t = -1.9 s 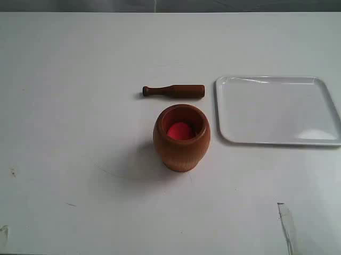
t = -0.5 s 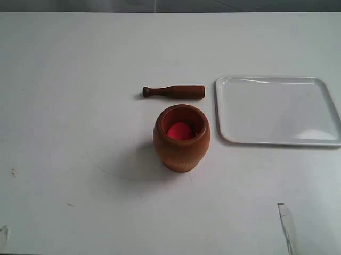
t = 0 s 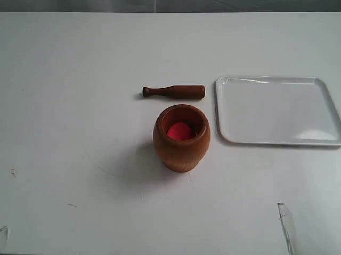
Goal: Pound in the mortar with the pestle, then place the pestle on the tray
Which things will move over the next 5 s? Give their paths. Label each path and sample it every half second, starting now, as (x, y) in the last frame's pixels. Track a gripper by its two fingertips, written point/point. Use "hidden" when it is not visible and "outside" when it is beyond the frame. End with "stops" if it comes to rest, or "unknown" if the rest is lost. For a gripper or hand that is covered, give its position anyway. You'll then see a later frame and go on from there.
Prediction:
robot's right gripper: outside outside outside outside outside outside (164, 42)/(164, 42) (162, 72)/(162, 72) (150, 90)/(156, 75) (152, 103)/(155, 84) (158, 101)/(160, 85)

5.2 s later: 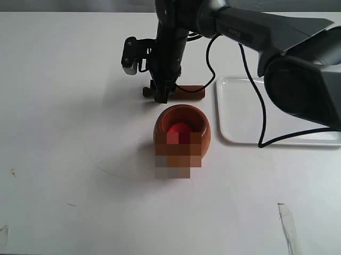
brown wooden pestle: (175, 92) (181, 89) (169, 45) hidden hidden (192, 13) (180, 64) (182, 93) (182, 103) (196, 70) (198, 66)
robot's right gripper: (159, 103)/(161, 88) (168, 97)/(168, 89) (153, 59)/(155, 50) outside outside outside (164, 48)/(176, 40) (163, 71)/(174, 63) (166, 101)/(176, 94) (177, 47)/(189, 38) (187, 43)/(200, 33)

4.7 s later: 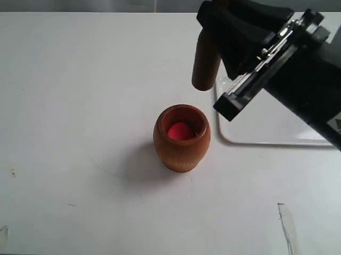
brown wooden pestle: (212, 37) (189, 86) (180, 64) (171, 64) (169, 109) (182, 47) (186, 49) (182, 90) (192, 76) (288, 17) (296, 33)
robot's right gripper: (202, 5)/outside (174, 73)/(185, 65) (167, 92)/(177, 85) (159, 5)/outside (157, 103)/(166, 94) (172, 70)/(184, 61) (173, 12)/outside (169, 101)/(179, 92) (175, 78)/(186, 70) outside (284, 14)/(302, 6)

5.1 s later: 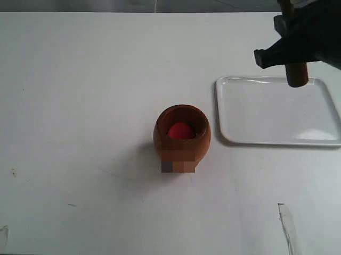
brown wooden pestle: (291, 40) (256, 71) (252, 112) (258, 114) (254, 117) stops
robot's right gripper: (278, 22)/(294, 14) (241, 57)/(252, 53) (235, 100)/(245, 96) (241, 101)/(251, 97) (247, 73)/(270, 68) outside outside outside outside outside outside

